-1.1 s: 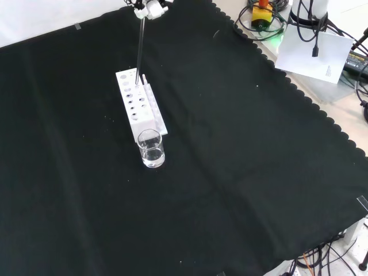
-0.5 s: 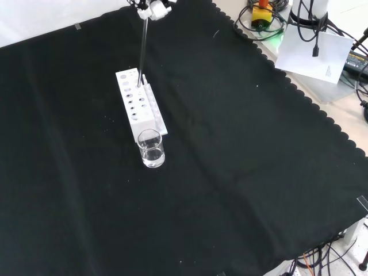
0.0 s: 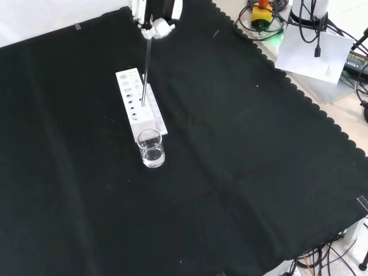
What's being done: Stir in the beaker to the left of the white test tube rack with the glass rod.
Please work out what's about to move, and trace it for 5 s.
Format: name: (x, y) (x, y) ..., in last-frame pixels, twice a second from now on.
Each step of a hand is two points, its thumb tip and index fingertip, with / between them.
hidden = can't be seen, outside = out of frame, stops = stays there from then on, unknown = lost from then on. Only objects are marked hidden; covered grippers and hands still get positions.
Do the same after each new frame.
glass stirring rod: (147, 67) (149, 83) (150, 95) (150, 107) (150, 117) (149, 127) (150, 130) (153, 129) (156, 129) (145, 128) (149, 122)
white five-fingered robot hand: (148, 34)/(147, 28) (151, 50)/(150, 44) (150, 65)/(149, 59) (150, 80)/(149, 74) (149, 92)/(147, 86) (148, 102)/(146, 97) (150, 106)/(147, 102) (152, 106)/(150, 101) (155, 105)/(152, 101) (144, 105)/(141, 101) (148, 97)/(145, 93)

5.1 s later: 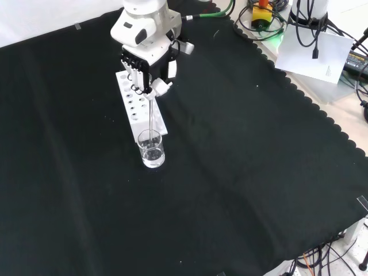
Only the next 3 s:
white five-fingered robot hand: (150, 95)/(147, 91) (147, 97)/(144, 93) (143, 99)/(140, 94) (144, 99)/(141, 94) (149, 100)/(146, 95) (148, 101)/(145, 96) (146, 96)/(144, 91)

